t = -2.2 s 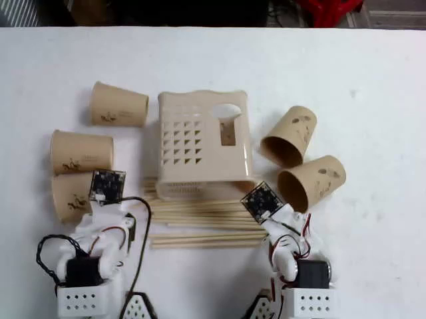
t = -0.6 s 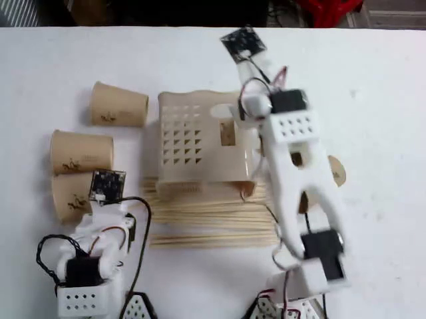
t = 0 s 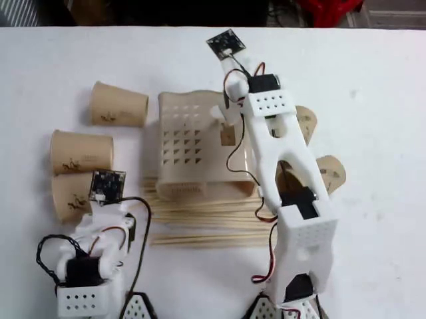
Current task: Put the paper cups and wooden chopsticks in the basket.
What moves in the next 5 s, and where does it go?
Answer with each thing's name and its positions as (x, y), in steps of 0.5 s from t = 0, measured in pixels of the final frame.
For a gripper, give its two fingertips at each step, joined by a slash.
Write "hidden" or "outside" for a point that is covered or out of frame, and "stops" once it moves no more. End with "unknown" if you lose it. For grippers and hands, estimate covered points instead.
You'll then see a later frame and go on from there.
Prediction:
beige plastic basket: (205, 145) (207, 149) (206, 128) (205, 101) (210, 98) (210, 98) (207, 91) (204, 84) (201, 85) (197, 92) (193, 105)
left gripper: (125, 226)/(116, 225) (125, 226)/(116, 225) (125, 226)/(116, 225) (125, 226)/(116, 225) (133, 223)/(114, 216) (126, 211)/(90, 186) (154, 183)/(109, 161) (182, 155)/(129, 135) (191, 142)/(139, 127) (188, 140)/(143, 130) (180, 147)/(135, 135)
right gripper: (220, 118)/(254, 108) (228, 121)/(255, 112) (236, 96)/(259, 91) (244, 65)/(262, 62) (248, 57)/(270, 53) (250, 50)/(274, 45) (248, 52)/(270, 47) (245, 53)/(265, 50) (239, 64)/(258, 61) (230, 81)/(248, 78) (223, 114)/(242, 108)

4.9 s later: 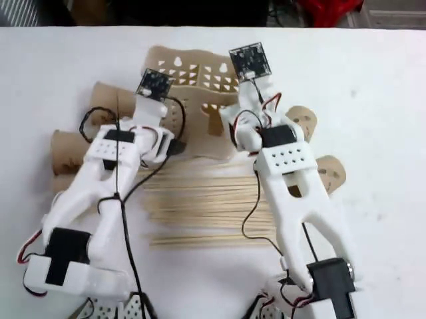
beige plastic basket: (193, 103) (194, 114) (197, 113) (196, 114) (195, 113) (197, 118) (200, 115) (198, 103) (191, 101) (187, 112) (194, 128)
left gripper: (185, 146)/(143, 134) (160, 148)/(104, 138) (149, 109)/(85, 109) (162, 85)/(115, 88) (163, 81)/(138, 83) (166, 80)/(148, 82) (162, 81)/(145, 82) (156, 77)/(141, 79) (154, 74)/(141, 76) (159, 74)/(147, 76) (170, 77)/(158, 78)
right gripper: (223, 112)/(242, 106) (221, 122)/(242, 115) (221, 120)/(244, 113) (223, 118)/(244, 112) (225, 113)/(245, 108) (227, 121)/(248, 114) (233, 111)/(255, 105) (232, 95)/(253, 90) (224, 100)/(245, 94) (215, 114)/(236, 106) (216, 125)/(238, 117)

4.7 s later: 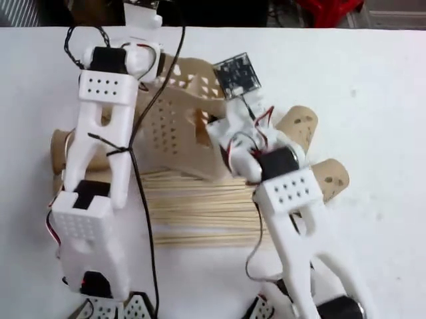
beige plastic basket: (186, 116) (198, 136) (202, 155) (199, 130) (198, 94) (198, 91) (203, 96) (210, 99) (210, 93) (201, 93) (198, 101)
left gripper: (162, 74)/(150, 76) (176, 78)/(162, 80) (142, 71)/(128, 73) (131, 66)/(114, 69) (140, 57)/(107, 61) (150, 57)/(113, 67) (162, 68)/(134, 82) (171, 79)/(150, 91) (169, 81)/(154, 88) (166, 78)/(152, 81) (173, 80)/(158, 82)
right gripper: (211, 118)/(233, 110) (219, 130)/(241, 122) (226, 115)/(246, 108) (225, 86)/(243, 81) (230, 57)/(246, 52) (234, 56)/(250, 51) (237, 63)/(252, 59) (242, 66)/(256, 61) (242, 70)/(257, 66) (234, 101)/(250, 94) (220, 122)/(238, 114)

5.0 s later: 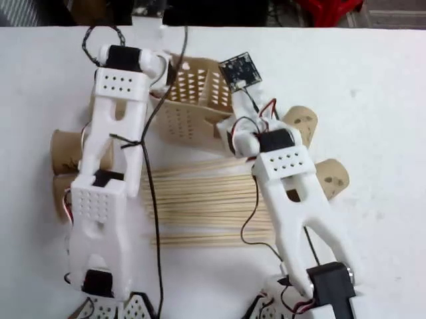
brown paper cup: (314, 187) (314, 187) (314, 187) (314, 187) (314, 187) (314, 187) (315, 186) (317, 189) (333, 179) (319, 124) (273, 71)
left gripper: (173, 80)/(158, 82) (171, 81)/(158, 82) (170, 79)/(153, 81) (163, 65)/(134, 70) (138, 36)/(89, 48) (131, 117)/(78, 112) (139, 176)/(99, 169) (143, 197)/(114, 191) (144, 198)/(118, 193) (145, 197)/(120, 193) (146, 197)/(121, 193)
right gripper: (220, 122)/(238, 114) (216, 125)/(237, 115) (220, 128)/(245, 117) (245, 137)/(278, 125) (288, 168)/(327, 150) (296, 187)/(338, 167) (303, 188)/(346, 170) (317, 190)/(352, 177) (341, 179)/(369, 175) (331, 127)/(359, 121) (287, 74)/(312, 68)

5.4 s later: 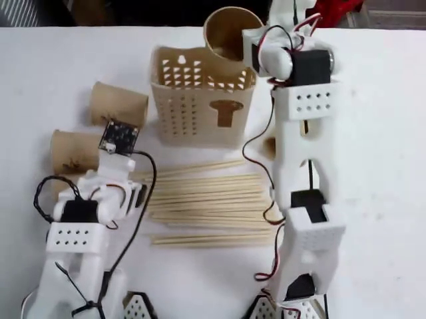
brown paper cup: (234, 41) (232, 54) (230, 67) (228, 78) stops
brown paper cup: (290, 137) (290, 137) (290, 137) (290, 137) (290, 137) (290, 137) (293, 136) (303, 125) (287, 91) (250, 71) (228, 61)
left gripper: (146, 197)/(121, 193) (146, 198)/(121, 193) (146, 198)/(121, 193) (146, 198)/(121, 193) (146, 198)/(121, 193) (146, 198)/(121, 193) (146, 198)/(121, 193) (146, 198)/(121, 193) (146, 198)/(121, 193) (146, 198)/(121, 193) (136, 190)/(108, 188)
right gripper: (248, 44)/(268, 41) (246, 53)/(267, 50) (245, 62)/(266, 58) (254, 75)/(280, 69) (296, 109)/(343, 94) (293, 149)/(347, 128) (290, 150)/(330, 130) (309, 135)/(334, 127) (299, 95)/(322, 92) (264, 70)/(286, 67) (248, 66)/(272, 62)

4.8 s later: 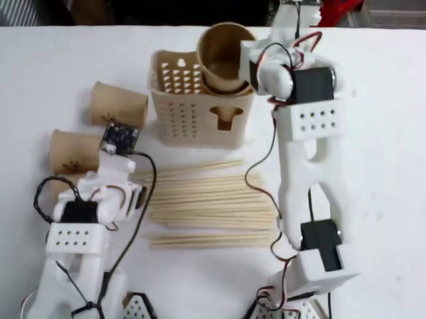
brown paper cup: (228, 58) (228, 65) (228, 72) (228, 72) (228, 72) (228, 72) (228, 72) (228, 72) (228, 72) (228, 72) hidden
brown paper cup: (84, 196) (84, 196) (84, 196) (84, 196) (84, 196) (106, 187) (118, 178) (110, 156) (119, 96) (169, 52) (214, 55)
brown paper cup: (82, 152) (82, 152) (82, 152) (82, 152) (82, 152) (82, 152) hidden (81, 150) hidden hidden (83, 138)
left gripper: (146, 198)/(121, 193) (120, 179)/(89, 180) (95, 159)/(57, 166) (78, 175)/(30, 186) (91, 194)/(45, 205) (123, 184)/(75, 193) (146, 171)/(104, 175) (141, 160)/(102, 157) (150, 130)/(108, 111) (194, 99)/(155, 69) (231, 88)/(201, 60)
right gripper: (244, 54)/(265, 52) (254, 82)/(282, 76) (264, 110)/(300, 101) (260, 187)/(281, 178) (261, 209)/(276, 201) (261, 210)/(273, 205) stops

